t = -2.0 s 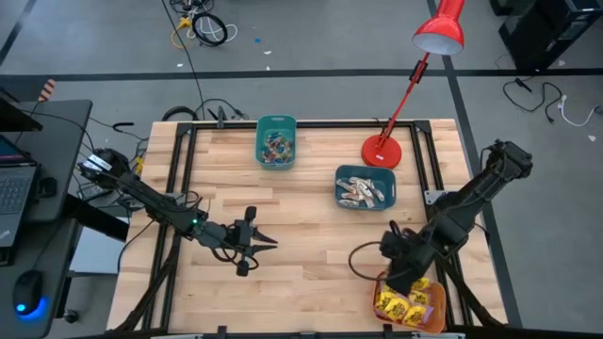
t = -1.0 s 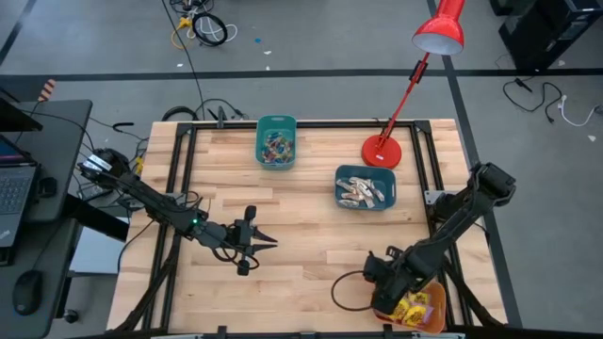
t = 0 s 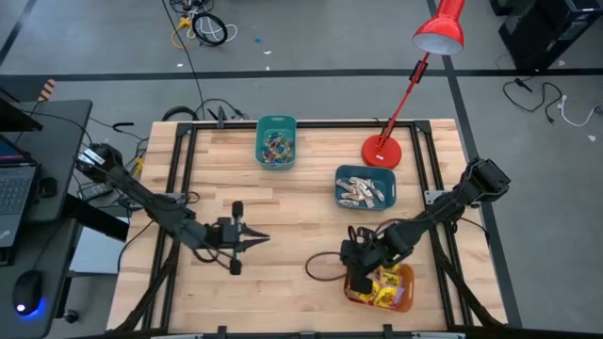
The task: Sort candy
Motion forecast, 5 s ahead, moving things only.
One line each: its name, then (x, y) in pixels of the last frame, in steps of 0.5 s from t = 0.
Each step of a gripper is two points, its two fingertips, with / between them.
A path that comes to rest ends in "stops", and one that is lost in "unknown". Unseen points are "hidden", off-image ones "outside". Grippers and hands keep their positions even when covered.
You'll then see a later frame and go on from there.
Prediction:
orange bin of yellow candy packets: (379, 284) (363, 271) (351, 259) (348, 255) (348, 255) (340, 252) (325, 248) (291, 242) (282, 240) (285, 237) (289, 233)
robot's left gripper: (271, 236)/(271, 238) (255, 239)/(255, 240) (248, 239)/(248, 240) (243, 238)/(243, 239) (244, 237)/(244, 239) (244, 238)/(244, 239) (244, 238)/(244, 239) (244, 238)/(244, 239) (240, 269)/(239, 269) (251, 251)/(251, 251) (256, 226)/(256, 226)
robot's right gripper: (351, 266)/(351, 266) (338, 250)/(338, 250) (324, 233)/(324, 233) (328, 218)/(328, 218) (393, 245)/(393, 245) (383, 265)/(383, 265) (359, 254)/(359, 254) (319, 251)/(319, 251) (326, 235)/(326, 235) (314, 221)/(314, 221) (313, 231)/(313, 231)

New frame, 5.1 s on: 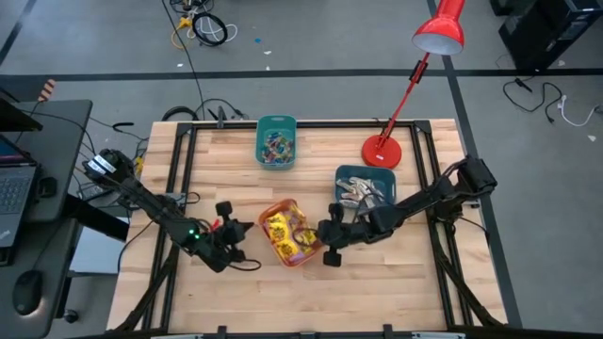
orange bin of yellow candy packets: (290, 233) (288, 233) (286, 234) (282, 232) (278, 229) (273, 225) (269, 222) (265, 219) (262, 217) (262, 215) (263, 206)
robot's left gripper: (254, 223)/(254, 223) (251, 239)/(251, 239) (257, 258)/(257, 258) (254, 263)/(254, 263) (260, 251)/(260, 251) (263, 251)/(263, 251) (260, 266)/(260, 267) (256, 261)/(256, 261) (256, 260)/(256, 260) (252, 249)/(252, 249) (244, 235)/(244, 235)
robot's right gripper: (314, 235)/(314, 235) (325, 232)/(325, 232) (320, 247)/(320, 247) (315, 245)/(315, 245) (315, 255)/(315, 255) (298, 252)/(298, 252) (287, 242)/(287, 242) (286, 247)/(286, 247) (296, 243)/(296, 243) (295, 241)/(295, 241) (295, 235)/(295, 235)

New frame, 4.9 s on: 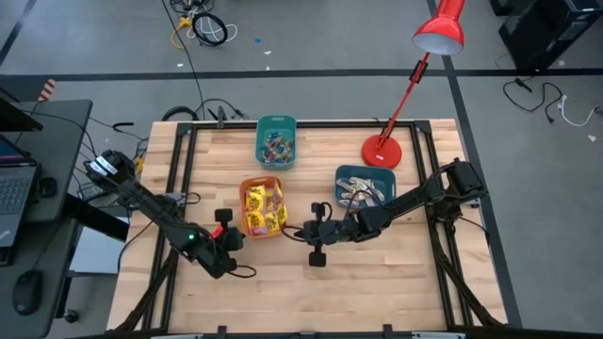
robot's left gripper: (246, 235)/(246, 235) (253, 248)/(253, 248) (246, 230)/(246, 230) (248, 243)/(248, 243) (244, 220)/(244, 220) (237, 191)/(237, 191) (246, 228)/(246, 228) (245, 223)/(245, 223) (247, 230)/(247, 230) (250, 230)/(250, 230) (266, 230)/(266, 230)
robot's right gripper: (295, 235)/(295, 235) (296, 233)/(296, 233) (296, 233)/(296, 233) (300, 214)/(300, 214) (301, 165)/(301, 165) (306, 149)/(306, 149) (303, 183)/(303, 183) (293, 195)/(293, 195) (281, 188)/(281, 188) (284, 183)/(284, 183) (289, 196)/(289, 196)

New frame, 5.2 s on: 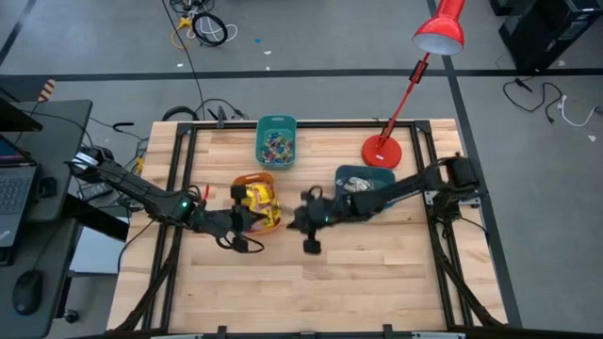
orange bin of yellow candy packets: (256, 203) (255, 200) (252, 197) (249, 193) (249, 192) (249, 192) (244, 184) (242, 178) (240, 172) stops
robot's left gripper: (266, 217)/(266, 217) (262, 194)/(262, 194) (262, 194)/(262, 194) (261, 192)/(261, 192) (258, 235)/(258, 235) (253, 229)/(253, 229) (242, 215)/(242, 215) (233, 208)/(233, 208) (229, 199)/(229, 199) (225, 198)/(225, 198) (231, 229)/(231, 229)
robot's right gripper: (287, 224)/(287, 224) (280, 229)/(280, 229) (280, 212)/(280, 212) (279, 202)/(279, 202) (289, 208)/(289, 208) (288, 214)/(288, 214) stops

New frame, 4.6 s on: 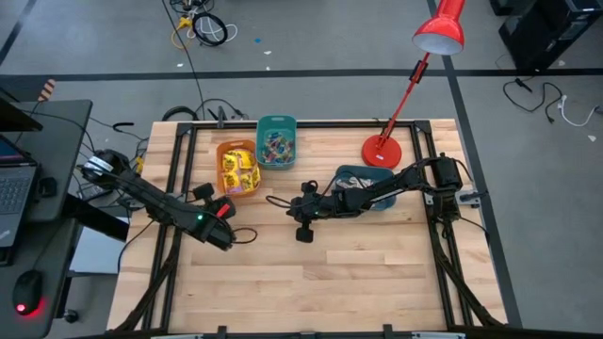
orange bin of yellow candy packets: (238, 169) (238, 169) (238, 169) (238, 169) (238, 169) (238, 167) (238, 166) (237, 165) (237, 159) (237, 153) (237, 147)
robot's left gripper: (224, 203)/(224, 203) (238, 230)/(238, 230) (231, 208)/(231, 208) (227, 204)/(227, 204) (226, 200)/(226, 200) (231, 198)/(231, 198) (229, 198)/(229, 198) (224, 191)/(224, 191) (221, 182)/(221, 182) (223, 177)/(223, 177) (223, 173)/(223, 173)

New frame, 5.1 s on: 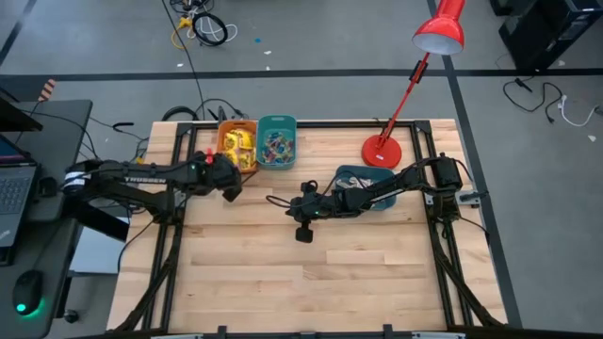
dark blue bin of silver-wrapped candy: (366, 187) (366, 187) (366, 187) (366, 187) (366, 187) (362, 187) (348, 188) (336, 194) (331, 211) (333, 219) (333, 219)
robot's left gripper: (223, 171)/(223, 171) (224, 167)/(224, 167) (222, 170)/(222, 171) (231, 179)/(231, 179) (251, 195)/(251, 196) (250, 202)/(250, 203) (247, 200)/(248, 201) stops
robot's right gripper: (287, 214)/(287, 214) (287, 214)/(287, 214) (288, 215)/(288, 215) (318, 198)/(318, 198) (344, 177)/(344, 177) (339, 180)/(339, 180) (320, 190)/(320, 190) (316, 210)/(316, 210) (332, 241)/(332, 241) (344, 243)/(344, 243) (337, 257)/(337, 257)

